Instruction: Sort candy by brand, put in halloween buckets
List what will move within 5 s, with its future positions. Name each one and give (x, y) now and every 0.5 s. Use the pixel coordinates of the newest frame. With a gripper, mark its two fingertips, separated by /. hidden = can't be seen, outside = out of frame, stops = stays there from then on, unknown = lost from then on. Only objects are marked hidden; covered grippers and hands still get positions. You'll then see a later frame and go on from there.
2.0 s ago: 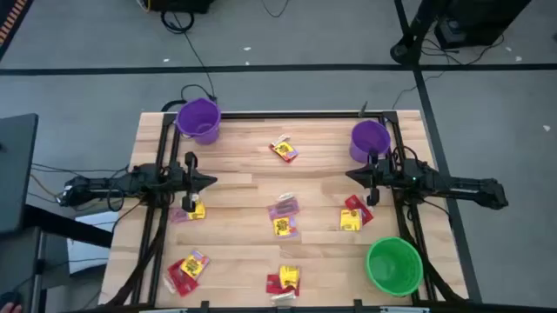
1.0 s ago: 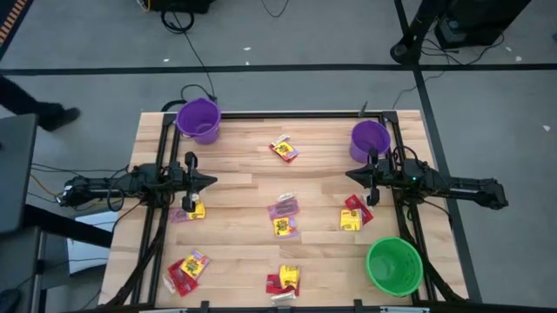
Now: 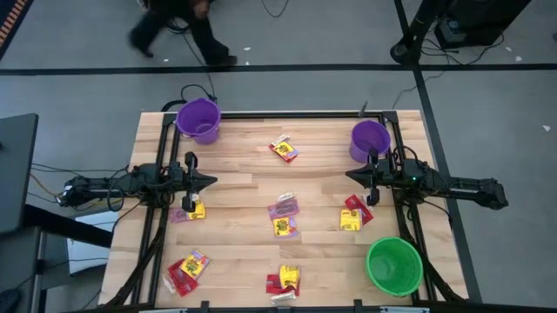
robot's left gripper: (218, 181)/(218, 182) (218, 178)/(218, 179) (211, 171)/(211, 172) (202, 152)/(201, 153) (212, 157)/(212, 158) (230, 152)/(230, 156) (254, 157)/(255, 162) (271, 166)/(273, 171) (277, 169)/(279, 173) (286, 154)/(286, 160) (283, 150)/(281, 162)
robot's right gripper: (345, 173)/(345, 172) (345, 173)/(345, 172) (346, 170)/(346, 169) (360, 142)/(360, 141) (356, 146)/(356, 146) (345, 138)/(345, 137) (313, 168)/(313, 167) (314, 183)/(314, 182) (315, 189)/(315, 188) (312, 176)/(312, 174) (317, 185)/(318, 182)

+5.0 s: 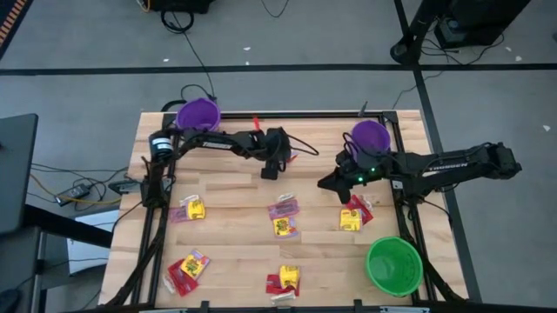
yellow and purple candy packet: (284, 150) (285, 150) (285, 147) hidden (239, 119) (209, 122) (195, 130) (196, 132) hidden hidden (196, 132)
robot's left gripper: (283, 150)/(281, 162) (283, 147)/(283, 154) (282, 151)/(282, 151) (272, 140)/(272, 140) (229, 113)/(229, 114) (200, 108)/(200, 108) (189, 120)/(191, 121) (198, 104)/(204, 106) (228, 123)/(231, 128) (270, 144)/(271, 151) (319, 177)/(319, 185)
robot's right gripper: (317, 185)/(318, 182) (317, 180)/(318, 178) (317, 172)/(318, 171) (318, 161)/(318, 161) (318, 160)/(318, 160) (317, 167)/(317, 166) (318, 177)/(321, 172) (337, 210)/(340, 204) (347, 216)/(350, 209) (334, 214)/(337, 208) (358, 194)/(363, 189)

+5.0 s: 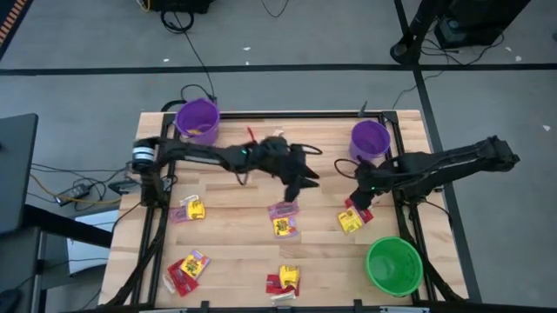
yellow Starburst candy packet: (351, 221) (351, 221) (351, 221) (353, 221) (355, 221) (354, 215) (344, 201) (309, 179) (289, 172) stops
robot's left gripper: (319, 177)/(319, 185) (343, 195)/(343, 201) (340, 205)/(341, 213) (342, 212)/(343, 219) (342, 213)/(343, 220) (347, 220)/(347, 221) (336, 198)/(336, 198) (306, 171)/(306, 171) (272, 136)/(272, 136) (284, 159)/(287, 164) (280, 163)/(285, 169)
robot's right gripper: (358, 194)/(363, 189) (362, 194)/(366, 189) (364, 198)/(369, 193) (365, 199)/(370, 194) (366, 200)/(370, 196) (367, 203)/(372, 199) (365, 193)/(369, 189) (362, 187)/(366, 183) (351, 186)/(355, 182) (350, 180)/(354, 176) (350, 180)/(354, 176)

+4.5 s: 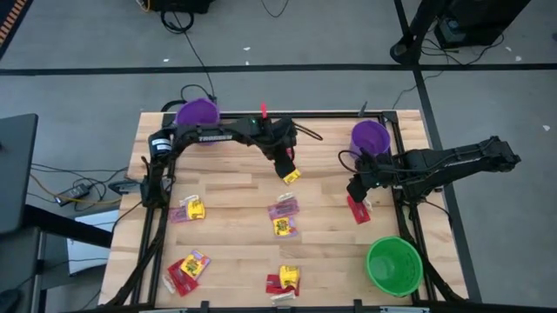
yellow Starburst candy packet: (289, 172) (289, 172) (290, 172) (267, 154) (244, 135) (225, 120) hidden hidden hidden (202, 130) (202, 130)
robot's left gripper: (284, 159)/(287, 164) (280, 163)/(285, 169) (280, 166)/(285, 171) (277, 172)/(278, 172) (248, 143)/(248, 143) (209, 115)/(210, 115) (189, 112)/(192, 113) (194, 124)/(198, 126) (205, 144)/(208, 147) (213, 174)/(216, 177) (203, 218)/(207, 220)
robot's right gripper: (350, 180)/(354, 176) (350, 180)/(354, 176) (348, 183)/(352, 179) (346, 181)/(350, 178) (329, 186)/(333, 183) (320, 203)/(324, 200) (319, 206)/(323, 202) (318, 201)/(322, 198) (317, 198)/(320, 195) (315, 194)/(319, 190) (315, 192)/(319, 189)

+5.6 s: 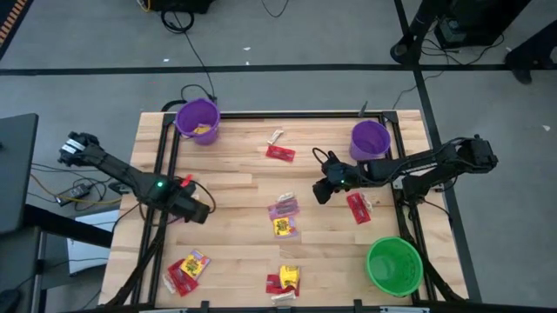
robot's left gripper: (186, 211)/(193, 214) (191, 213)/(200, 217) (192, 214)/(199, 219) (202, 221)/(202, 221) (215, 205)/(215, 205) (220, 156)/(220, 156) (203, 115)/(203, 115) (199, 109)/(202, 110) (205, 116)/(213, 120) (237, 143)/(242, 150) (265, 189)/(266, 199)

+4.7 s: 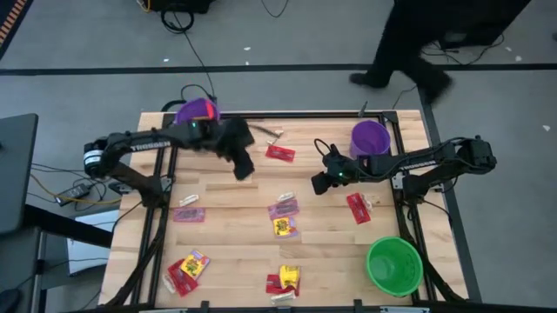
robot's left gripper: (250, 157)/(253, 164) (270, 205)/(270, 215) (257, 241)/(261, 250) (216, 253)/(223, 260) (203, 259)/(210, 266) (201, 260)/(208, 267) (206, 263)/(206, 263) (221, 241)/(221, 241) (233, 189)/(234, 189) (220, 135)/(220, 136) (206, 113)/(206, 114)
robot's right gripper: (313, 181)/(317, 179) (313, 185)/(317, 183) (313, 192)/(316, 188) (314, 197)/(316, 192) (314, 197)/(317, 192) (312, 196)/(315, 192) (312, 197)/(315, 192) (309, 196)/(312, 192) (309, 197)/(312, 193) (309, 192)/(313, 188) (310, 179)/(314, 176)

